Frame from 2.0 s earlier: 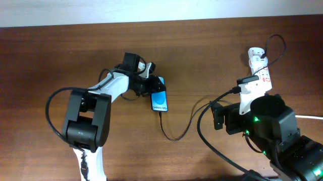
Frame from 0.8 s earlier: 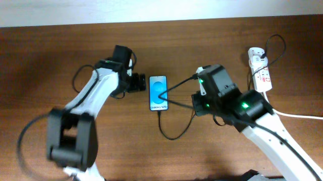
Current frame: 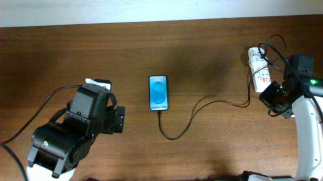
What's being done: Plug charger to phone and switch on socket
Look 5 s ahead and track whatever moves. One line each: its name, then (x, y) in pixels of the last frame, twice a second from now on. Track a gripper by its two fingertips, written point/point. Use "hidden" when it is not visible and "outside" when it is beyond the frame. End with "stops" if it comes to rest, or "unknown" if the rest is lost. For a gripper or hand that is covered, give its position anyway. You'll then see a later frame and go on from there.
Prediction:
robot's left gripper: (85, 108)/(118, 112) (64, 125)/(101, 127) (38, 166)/(77, 167) (32, 172)/(72, 166) (32, 172)/(72, 166) (32, 172)/(72, 167) stops
robot's right gripper: (269, 104)/(269, 104) (270, 92)/(271, 92) (283, 75)/(283, 75) (274, 67)/(274, 67) (267, 71)/(267, 72) (266, 68)/(266, 68) (265, 68)/(265, 68) (265, 68)/(265, 68) (264, 68)/(264, 68) stops

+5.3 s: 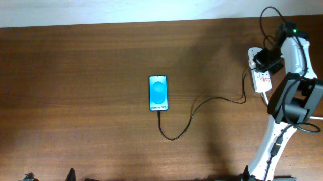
robot's left gripper: (33, 174)/(73, 169) (33, 174)/(73, 169) (33, 174)/(73, 169) outside outside outside outside outside outside outside outside
robot's right gripper: (254, 72)/(254, 72) (250, 79)/(250, 79) (274, 71)/(274, 71) (268, 69)/(268, 69) (266, 69)/(266, 69) (266, 67)/(266, 67) (263, 68)/(263, 68) (309, 48)/(309, 48) outside outside outside

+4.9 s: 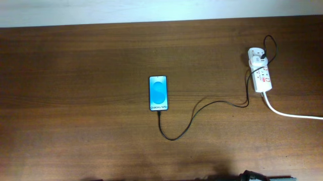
robot's left gripper: outside (64, 113)/(93, 110) (77, 118)/(102, 112) stops
robot's right gripper: outside outside outside (317, 157)/outside (262, 91)/(279, 94) (233, 106)/(253, 107) (226, 111)/(253, 105) (234, 109)/(262, 107) (240, 107)/(269, 109) (243, 107)/(271, 110) (243, 107)/(271, 110)

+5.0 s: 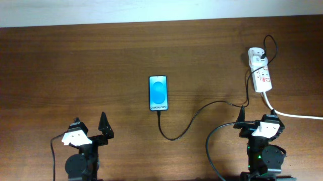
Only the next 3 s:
robot's left gripper: (78, 120)/(102, 113) (80, 116)/(108, 114) stops
robot's right gripper: (243, 107)/(271, 110) (243, 107)/(271, 110) (243, 107)/(271, 110) (242, 107)/(270, 110) (236, 107)/(264, 108) stops

